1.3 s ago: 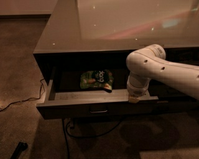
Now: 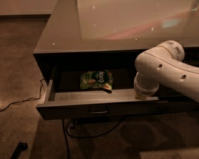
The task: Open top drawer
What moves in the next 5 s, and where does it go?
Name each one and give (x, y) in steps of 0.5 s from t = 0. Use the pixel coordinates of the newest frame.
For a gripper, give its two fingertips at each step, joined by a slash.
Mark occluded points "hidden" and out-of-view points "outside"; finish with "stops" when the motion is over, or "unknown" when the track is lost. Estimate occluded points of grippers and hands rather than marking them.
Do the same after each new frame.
gray drawer: (96, 93) (96, 93) (96, 93) (96, 93) (96, 93) (96, 93) (97, 95) (97, 98) (97, 100) (97, 102) (97, 103)
green chip bag: (97, 80) (97, 80) (97, 80) (97, 80) (97, 80) (97, 80) (97, 82) (97, 85) (97, 87) (98, 90) (98, 91)
robot gripper: (140, 99)/(138, 95) (134, 94)/(133, 90) (127, 91)/(127, 87) (122, 91)/(122, 87) (118, 93)/(117, 89) (116, 96)/(115, 93) (121, 99)/(120, 96) (127, 102)/(126, 99) (131, 106)/(130, 103) (134, 109)/(133, 106) (134, 111)/(133, 107)

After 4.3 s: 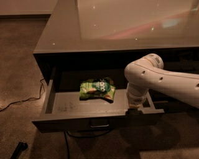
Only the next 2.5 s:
robot gripper: (134, 109)/(132, 105) (134, 110)/(133, 107) (134, 112)/(133, 108) (134, 113)/(133, 109) stops

